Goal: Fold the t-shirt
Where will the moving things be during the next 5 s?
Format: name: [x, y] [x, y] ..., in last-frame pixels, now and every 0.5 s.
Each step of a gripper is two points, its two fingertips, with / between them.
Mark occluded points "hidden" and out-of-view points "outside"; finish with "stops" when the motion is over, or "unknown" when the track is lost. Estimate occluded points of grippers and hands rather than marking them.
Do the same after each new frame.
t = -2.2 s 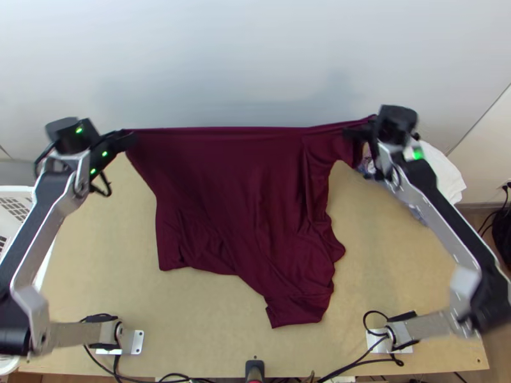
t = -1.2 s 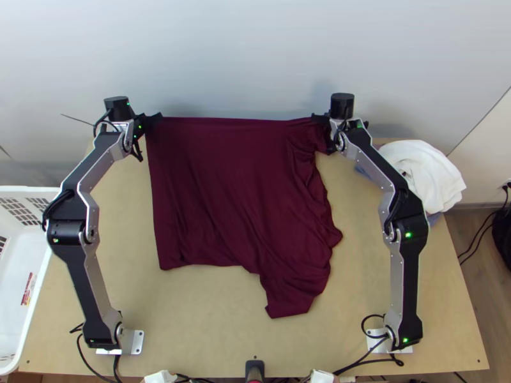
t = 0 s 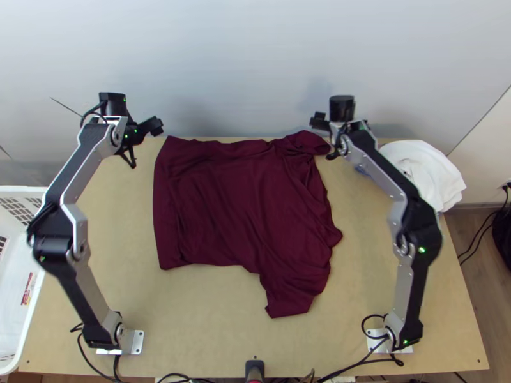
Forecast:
maroon t-shirt: [248, 212] [248, 212] [248, 212] [248, 212] [247, 213] [246, 213] [246, 213] [244, 214] [243, 216] [242, 224] [241, 231]
robot's left gripper: [137, 140]/[159, 129] [134, 195]/[161, 187] [141, 251]/[168, 248] [154, 265]/[177, 263] [166, 260]/[167, 260] [153, 253]/[153, 253] [140, 250]/[140, 250] [139, 250]/[139, 250] [134, 255]/[134, 255] [133, 281]/[133, 281] [129, 280]/[138, 283]
robot's right gripper: [326, 113]/[353, 117] [345, 120]/[378, 127] [351, 165]/[385, 169] [353, 193]/[387, 196] [336, 220]/[368, 220] [314, 281]/[341, 276] [297, 305]/[320, 299] [299, 302]/[303, 301] [308, 312]/[308, 312] [312, 336]/[313, 336] [302, 350]/[321, 331]

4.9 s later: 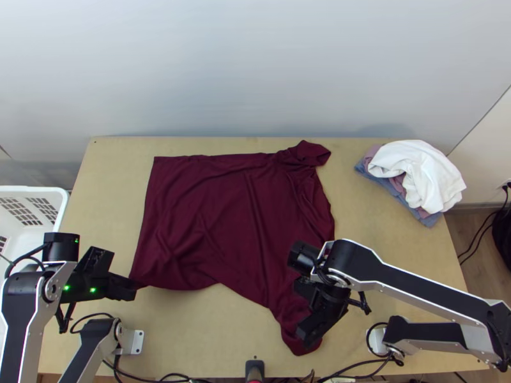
robot's left gripper: [133, 282]/[134, 283] [122, 262]/[147, 263] [122, 201]/[146, 193] [131, 167]/[154, 160] [142, 160]/[163, 154] [150, 163]/[167, 158] [158, 160]/[159, 160] [161, 151]/[161, 151] [162, 148]/[162, 148] [161, 147]/[161, 147] [144, 129]/[144, 129]
robot's right gripper: [304, 348]/[320, 333] [289, 308]/[314, 295] [300, 199]/[325, 200] [317, 157]/[344, 159] [321, 136]/[349, 140] [316, 138]/[342, 141] [315, 136]/[340, 140] [307, 147]/[328, 153] [309, 151]/[318, 154] [315, 140]/[315, 140] [325, 115]/[325, 115]

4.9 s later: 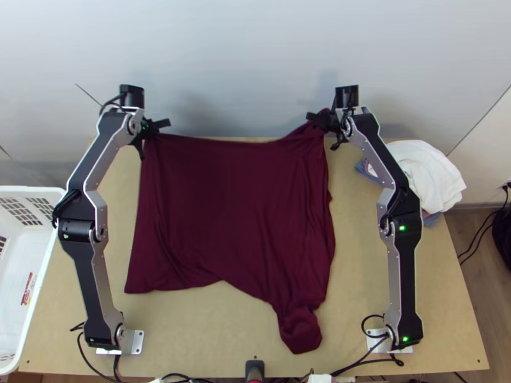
maroon t-shirt: [238, 221] [237, 221] [237, 223] [239, 230] [240, 237] [240, 238] [240, 238] [240, 238] [241, 237] [245, 236] [247, 234]
robot's left gripper: [146, 131]/[146, 131] [135, 130]/[135, 130] [140, 152]/[140, 152] [129, 193]/[129, 193] [127, 211]/[134, 208] [126, 236]/[151, 225] [115, 260]/[141, 251] [120, 275]/[145, 270] [134, 270]/[137, 270] [134, 244]/[134, 244] [135, 235]/[135, 235]
robot's right gripper: [324, 117]/[324, 118] [327, 119]/[327, 119] [321, 153]/[322, 153] [329, 190]/[329, 190] [320, 209]/[341, 212] [322, 206]/[348, 211] [323, 226]/[349, 229] [321, 237]/[348, 238] [316, 245]/[342, 246] [309, 297]/[335, 291] [300, 323]/[322, 311]

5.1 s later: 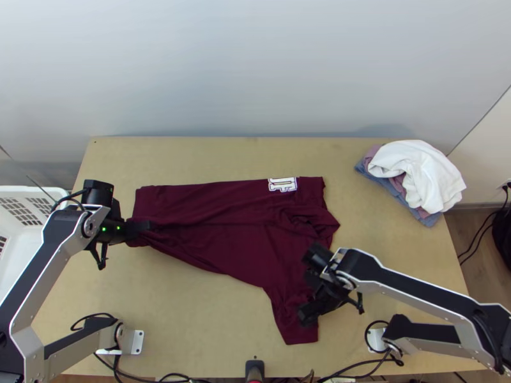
maroon t-shirt: [248, 234] [247, 233] [244, 229] [238, 218] [238, 207] [240, 200] [243, 199] [244, 199] [244, 199] [244, 199] [248, 199]
robot's left gripper: [135, 235]/[135, 235] [134, 235]/[134, 235] [132, 235]/[132, 235] [124, 230]/[124, 230] [124, 204]/[124, 204] [131, 178]/[131, 178] [133, 184]/[150, 178] [129, 193]/[153, 188] [125, 200]/[150, 195] [132, 207]/[156, 202] [152, 202]/[154, 202]
robot's right gripper: [299, 325]/[320, 312] [300, 318]/[302, 316] [296, 284]/[296, 284] [302, 228]/[302, 228] [307, 180]/[307, 180] [306, 160]/[306, 160] [301, 161]/[317, 166] [296, 157]/[318, 163] [275, 163]/[299, 166] [268, 168]/[292, 169] [262, 167]/[286, 168]

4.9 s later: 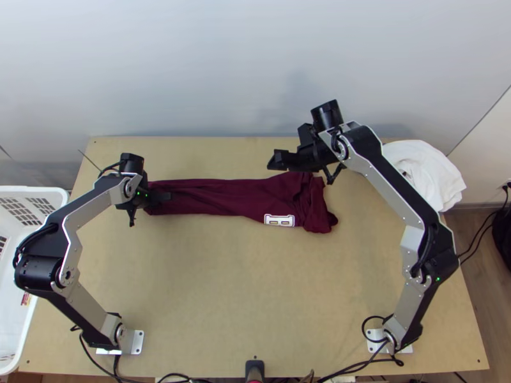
maroon t-shirt: [248, 199] [249, 196] [252, 194] [258, 192] [265, 191] [273, 193] [282, 197] stops
robot's left gripper: [151, 204]/[153, 204] [153, 183]/[155, 183] [160, 163]/[162, 163] [172, 147]/[174, 147] [200, 149]/[202, 149] [256, 161]/[258, 162] [289, 175]/[290, 176] [302, 184]/[315, 191] [268, 151]/[297, 160] [192, 152]/[224, 156] [171, 162]/[203, 163]
robot's right gripper: [264, 166]/[289, 168] [247, 173]/[271, 173] [234, 193]/[256, 194] [238, 203]/[260, 204] [266, 165]/[286, 171] [310, 157]/[329, 168] [330, 162]/[349, 175] [333, 167]/[351, 181] [324, 161]/[344, 171] [276, 177]/[297, 180] [313, 200]/[334, 202]

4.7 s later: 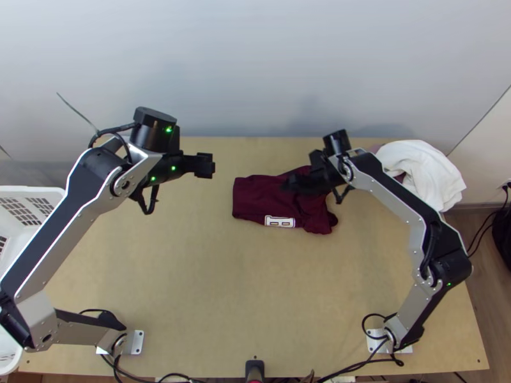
maroon t-shirt: [284, 200] [284, 200] [284, 200] [284, 200] [284, 200] [284, 200] [284, 200] [284, 200] [284, 198] [286, 195] [292, 186]
robot's left gripper: [179, 157]/[211, 159] [169, 164]/[201, 166] [154, 167]/[186, 168] [144, 172]/[176, 171] [141, 174]/[173, 172] [137, 177]/[168, 174] [134, 179]/[165, 176] [134, 182]/[165, 179] [133, 184]/[164, 181] stops
robot's right gripper: [279, 187]/[300, 189] [330, 201]/[352, 203] [294, 209]/[318, 197] [274, 225]/[289, 198] [274, 224]/[283, 198] [276, 222]/[285, 196] [278, 225]/[287, 199] [274, 229]/[282, 203] [271, 223]/[279, 198] [274, 205]/[281, 183] [284, 186]/[285, 183]

